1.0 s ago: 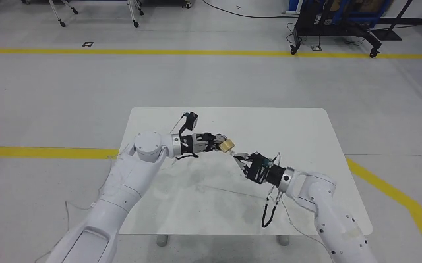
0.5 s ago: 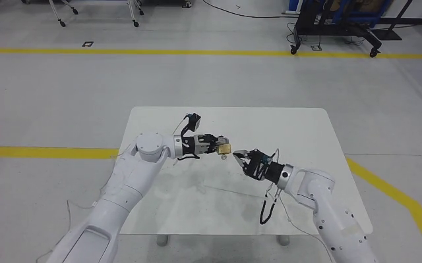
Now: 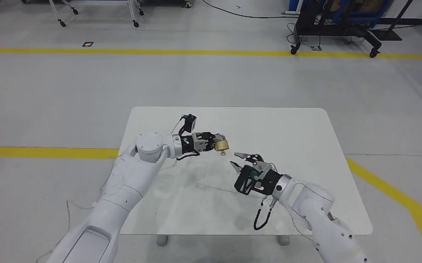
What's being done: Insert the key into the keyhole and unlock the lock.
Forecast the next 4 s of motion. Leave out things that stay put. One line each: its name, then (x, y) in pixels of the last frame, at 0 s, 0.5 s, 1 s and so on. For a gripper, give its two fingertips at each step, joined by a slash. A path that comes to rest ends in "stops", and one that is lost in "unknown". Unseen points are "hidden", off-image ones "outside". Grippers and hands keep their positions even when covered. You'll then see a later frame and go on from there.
brass padlock: (221, 143) (222, 144) (223, 145) (227, 146) (230, 150) (229, 155) (227, 166) (226, 178) (226, 185)
small silver key: (223, 153) (224, 153) (226, 154) (232, 154) (238, 155) (237, 161) (234, 171) (232, 177) (231, 179)
robot's left gripper: (226, 137)/(226, 137) (226, 138)/(226, 138) (227, 140)/(228, 140) (230, 143)/(230, 143) (231, 142)/(231, 142) (230, 141)/(230, 141) (230, 166)/(230, 166) (222, 166)/(232, 163) (211, 149)/(232, 133)
robot's right gripper: (230, 163)/(236, 151) (224, 161)/(229, 152) (224, 157)/(226, 153) (233, 152)/(233, 152) (237, 153)/(238, 153) (236, 157)/(249, 143) (254, 165)/(282, 136) stops

